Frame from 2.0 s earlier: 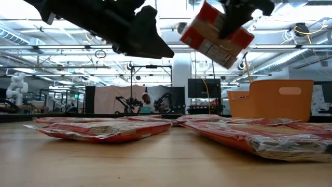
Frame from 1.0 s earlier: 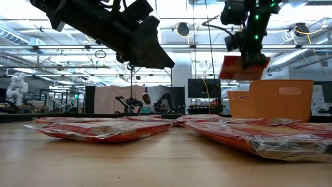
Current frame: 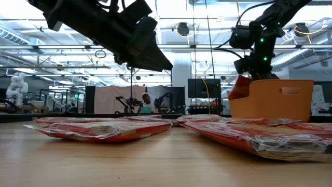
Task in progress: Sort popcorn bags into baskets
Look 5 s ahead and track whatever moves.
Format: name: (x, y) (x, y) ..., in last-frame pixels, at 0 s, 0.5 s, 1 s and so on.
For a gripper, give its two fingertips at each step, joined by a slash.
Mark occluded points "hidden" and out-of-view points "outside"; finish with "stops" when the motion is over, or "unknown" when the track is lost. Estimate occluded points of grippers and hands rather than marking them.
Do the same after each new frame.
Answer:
red popcorn bag: (252, 90) (253, 91) (253, 92) (253, 93) (253, 91) (253, 81) (253, 74) (255, 85) (256, 96) hidden hidden
robot's right gripper: (254, 94)/(253, 91) (256, 94)/(255, 91) (255, 89)/(255, 88) (257, 92)/(257, 91) (254, 97)/(254, 96) (254, 75)/(254, 75) (255, 74)/(255, 73) (257, 81)/(256, 80) (258, 96)/(256, 90) (259, 96)/(257, 93) (258, 87)/(257, 86)

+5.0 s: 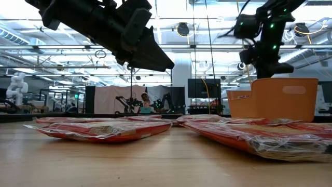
robot's right gripper: (258, 87)/(257, 86) (263, 97)/(256, 94) (259, 107)/(254, 104) (248, 81)/(247, 81) (238, 73)/(238, 73) (242, 81)/(242, 81) (246, 87)/(246, 86) (246, 93)/(245, 89) (242, 90)/(242, 89) (247, 79)/(248, 79) (254, 104)/(254, 104)

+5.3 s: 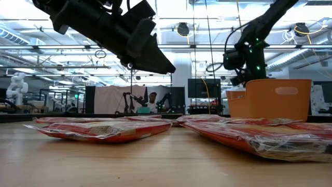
robot's left gripper: (167, 72)/(174, 72) (167, 73)/(174, 71) (167, 73)/(174, 71) (167, 72)/(174, 71) (167, 72)/(174, 71) (167, 72)/(174, 71) (167, 72)/(174, 71) (166, 75)/(174, 73) (156, 79)/(166, 70) (136, 71)/(144, 61) (78, 78)/(59, 72)
robot's right gripper: (259, 112)/(259, 112) (259, 114)/(259, 114) (259, 117)/(259, 117) (259, 115)/(259, 115) (255, 120)/(255, 120) (253, 115)/(253, 115) (234, 94)/(234, 94) (216, 55)/(216, 55) (227, 71)/(227, 71) (221, 50)/(221, 50) (224, 37)/(224, 37)

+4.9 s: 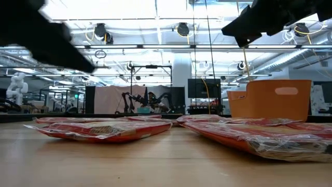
red popcorn bag: (104, 131) (104, 131) (117, 127) (139, 108) (152, 95) (153, 93) (155, 91) (177, 57) (191, 30) (192, 12) (191, 1)
robot's left gripper: (95, 70)/(82, 61) (52, 125)/(26, 139) (62, 146)/(56, 152) (93, 93)/(93, 93) (114, 78)/(114, 78) (121, 73)/(121, 73) (116, 83)/(116, 82) (128, 57)/(133, 51) (165, 29)/(175, 18) (175, 24)/(177, 23) outside
robot's right gripper: (221, 38)/(221, 38) (228, 33)/(228, 33) (226, 31)/(226, 31) (221, 36)/(221, 36) (218, 89)/(209, 85) (169, 108)/(165, 92) (165, 101)/(165, 100) (184, 63)/(183, 63) (205, 10)/(204, 12) outside outside

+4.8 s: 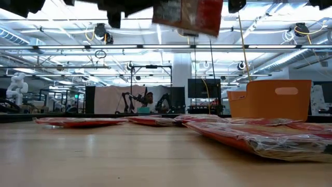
red popcorn bag: (189, 2) (195, 1) (202, 3) (214, 15) (226, 28) (250, 50) (261, 58) (267, 74) (273, 91) (276, 97) (277, 100)
robot's left gripper: outside outside outside (149, 13)/(163, 4) (143, 58)/(155, 57) (144, 69)/(154, 69) (146, 72)/(156, 72) stops
robot's right gripper: outside outside outside (215, 9)/(214, 10) (227, 22)/(227, 22) (255, 50)/(255, 49) (259, 52)/(259, 51) (265, 70)/(264, 70) (269, 84)/(268, 83) (272, 93)/(270, 92) (274, 93)/(270, 90)

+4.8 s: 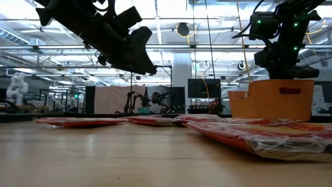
robot's left gripper: (146, 73)/(156, 73) (147, 74)/(156, 73) (147, 75)/(157, 74) (149, 78)/(158, 77) (152, 72)/(162, 67) (150, 76)/(160, 72) (159, 103)/(170, 102) (122, 124)/(131, 127) (79, 114)/(79, 121) (68, 112)/(66, 121) (76, 123)/(75, 131)
robot's right gripper: (273, 94)/(269, 91) (279, 92)/(272, 87) (273, 82)/(268, 78) (246, 51)/(245, 51) (227, 35)/(224, 37) (208, 49)/(204, 49) (208, 80)/(204, 77) (212, 89)/(208, 85) (209, 82)/(205, 79) (207, 76)/(203, 74) (207, 76)/(203, 74)

